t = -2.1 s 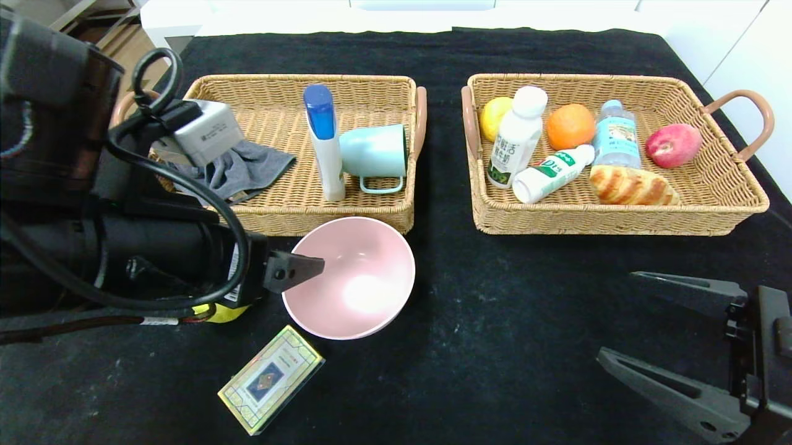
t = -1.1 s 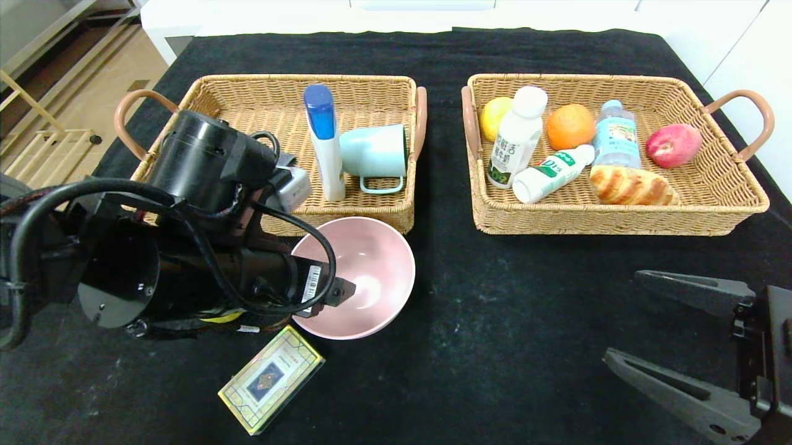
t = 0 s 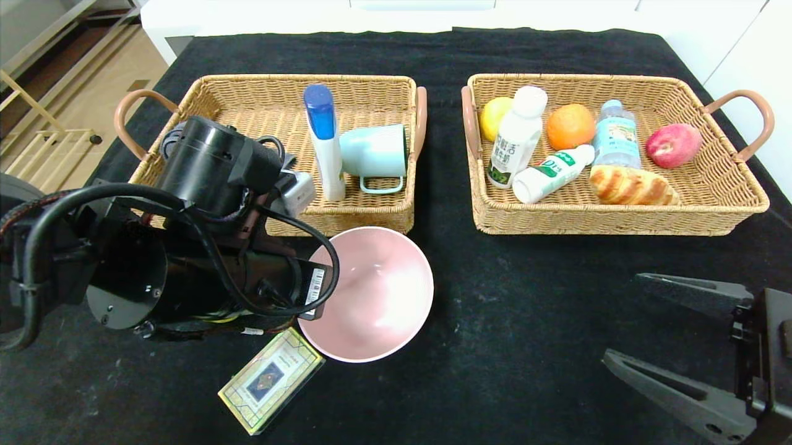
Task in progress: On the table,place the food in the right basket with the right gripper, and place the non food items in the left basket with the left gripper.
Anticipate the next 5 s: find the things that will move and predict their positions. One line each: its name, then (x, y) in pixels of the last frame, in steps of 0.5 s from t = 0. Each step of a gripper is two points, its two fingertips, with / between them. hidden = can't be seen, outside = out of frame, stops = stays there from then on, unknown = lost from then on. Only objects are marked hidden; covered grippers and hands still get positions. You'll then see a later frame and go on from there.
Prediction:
pink bowl: (365, 294) (365, 294) (360, 303) (326, 270) (262, 231) (229, 190) (208, 147) (215, 137) (226, 133) (238, 129) (254, 134)
robot's left gripper: (310, 282)/(316, 284) (310, 282)/(316, 284) (312, 282)/(317, 284) (270, 252)/(276, 252) (205, 222)/(211, 222) (154, 196)/(161, 195) (150, 160)/(156, 159) (169, 128)/(174, 127) (183, 131)/(188, 130) (186, 138)/(195, 136) (167, 140)/(209, 130)

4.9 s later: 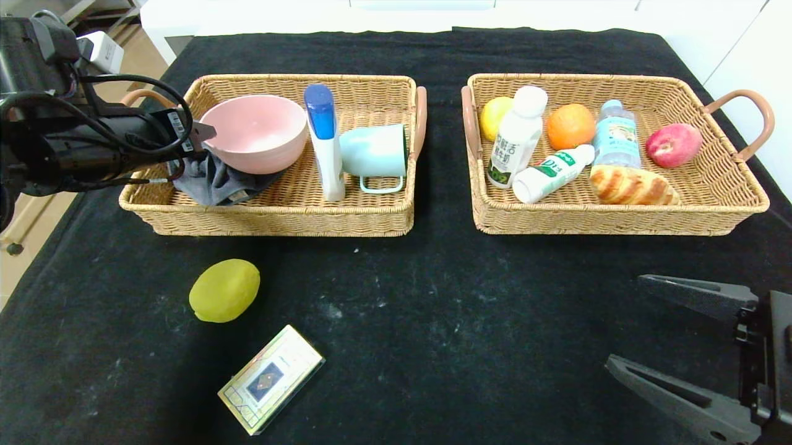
robot's left gripper: (172, 141)/(208, 132) (155, 149)/(214, 141) (151, 231)/(226, 238) (177, 315)/(249, 359) (202, 345)/(268, 398) (223, 356)/(288, 408) (237, 362)/(302, 409) (240, 363)/(304, 409) (257, 371)/(296, 398) stops
robot's right gripper: (615, 358)/(643, 283) (616, 359)/(644, 282) (620, 370)/(647, 288) (624, 373)/(650, 288) (623, 374)/(649, 290) (623, 373)/(650, 289) (623, 374)/(650, 289) (623, 375)/(649, 291) (621, 379)/(647, 293) (618, 386)/(643, 299) (614, 391)/(639, 303)

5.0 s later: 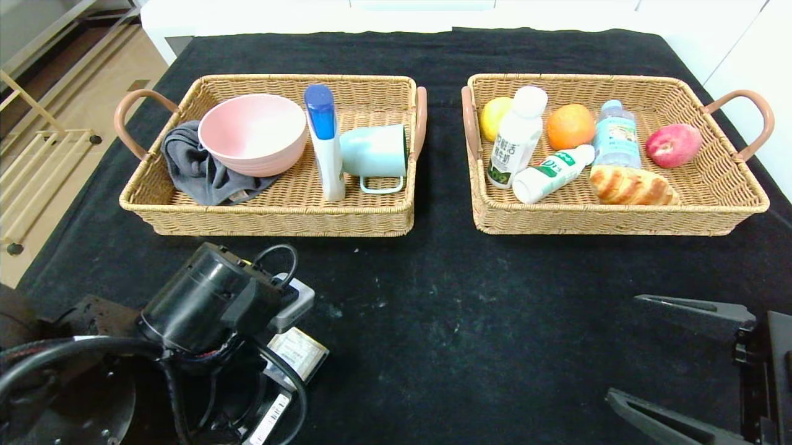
patterned card box: (280, 377) (277, 309) (275, 241) (245, 177) (236, 131) (235, 101) hidden hidden hidden (252, 145) (252, 145)
robot's left gripper: (257, 368)/(294, 395) (257, 330)/(298, 352) (250, 240)/(296, 251) (218, 179)/(265, 181) (218, 137)/(263, 135) (218, 109)/(261, 105) (227, 110)/(269, 106) (221, 115)/(280, 110) (215, 138)/(284, 135) (182, 225)/(261, 225) (176, 273)/(255, 274)
robot's right gripper: (614, 391)/(639, 303) (613, 392)/(637, 304) (612, 394)/(636, 305) (611, 396)/(636, 307) (611, 396)/(635, 307) (609, 399)/(633, 309) (609, 399)/(633, 309) (610, 398)/(635, 308) (610, 399)/(634, 308) (613, 411)/(636, 312) (613, 418)/(634, 317)

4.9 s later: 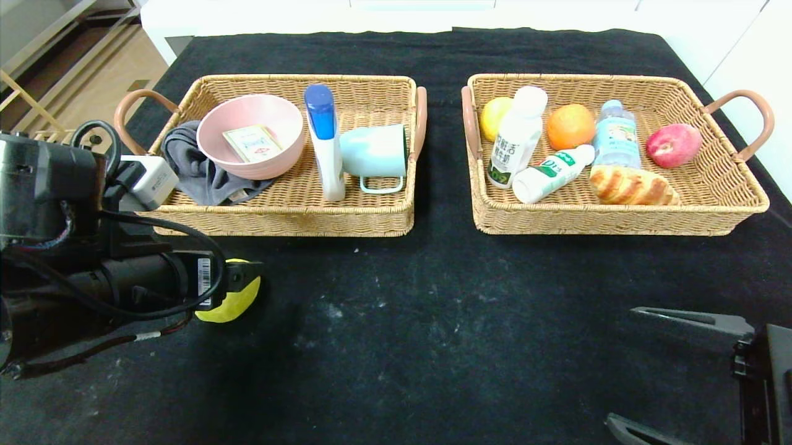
yellow lemon: (224, 290) (224, 290) (224, 290) (223, 290) (228, 289) (240, 288) (285, 286) (373, 277) (433, 276) (464, 292) (471, 302)
robot's left gripper: (174, 264)/(253, 265) (176, 287)/(252, 285) (185, 296)/(257, 294) (204, 291)/(248, 290) (206, 293)/(247, 292) (202, 291)/(244, 290) (266, 282)/(307, 290) (359, 265)/(402, 275) (416, 261)/(458, 273) (446, 288)/(488, 303) (446, 291)/(492, 308)
robot's right gripper: (613, 415)/(636, 315) (612, 420)/(633, 319) (609, 425)/(630, 323) (608, 426)/(629, 324) (605, 425)/(627, 325) (604, 423)/(626, 324) (612, 364)/(648, 283) (617, 341)/(658, 267) (634, 329)/(676, 255) (653, 321)/(695, 245) (653, 333)/(692, 253)

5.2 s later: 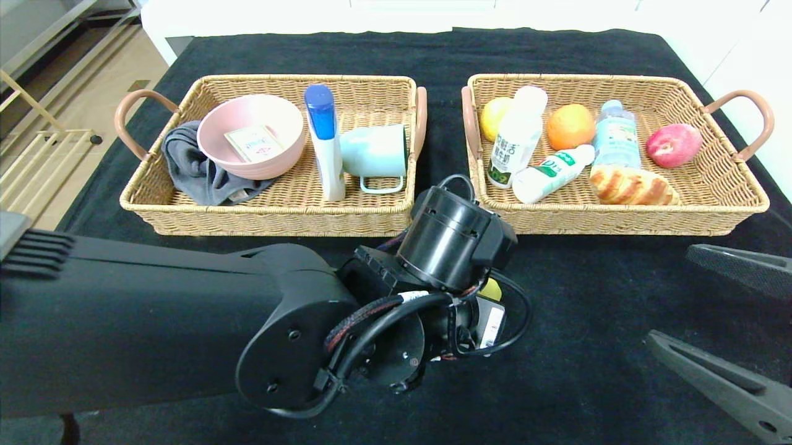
robot's left gripper: (442, 290)/(495, 310) (435, 280)/(503, 306) (405, 258)/(479, 289) (362, 243)/(425, 278) (327, 269)/(385, 311) (322, 263)/(379, 306) (305, 257)/(364, 301) (302, 254)/(362, 298) (297, 247)/(357, 291) (290, 240)/(351, 283) (283, 232)/(345, 275)
robot's right gripper: (654, 335)/(692, 254) (653, 340)/(691, 257) (645, 355)/(681, 271) (620, 364)/(657, 285) (611, 367)/(648, 290) (598, 363)/(639, 292) (526, 295)/(596, 265) (485, 290)/(567, 290) (451, 295)/(530, 298) (435, 292)/(513, 298) (430, 296)/(505, 303)

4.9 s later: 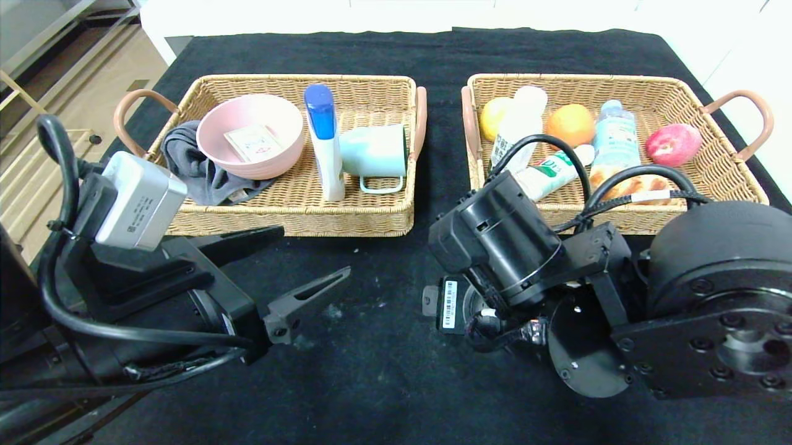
yellow lemon: hidden hidden hidden hidden hidden (567, 182) (573, 167) (582, 144) (591, 122) (573, 125) (550, 132)
robot's left gripper: (283, 232)/(345, 275) (285, 234)/(347, 279) (288, 237)/(349, 283) (289, 240)/(350, 286) (292, 241)/(352, 290) (295, 246)/(354, 295) (297, 248)/(356, 297) (299, 251)/(357, 301) (304, 257)/(363, 308) stops
robot's right gripper: (430, 294)/(507, 301) (435, 299)/(503, 305) (442, 306)/(493, 309) (443, 306)/(493, 309) (459, 282)/(513, 283) (516, 208)/(569, 209) (563, 140)/(615, 141) (562, 118)/(609, 124) (565, 116)/(610, 123) (558, 116)/(612, 125) (555, 117)/(617, 127)

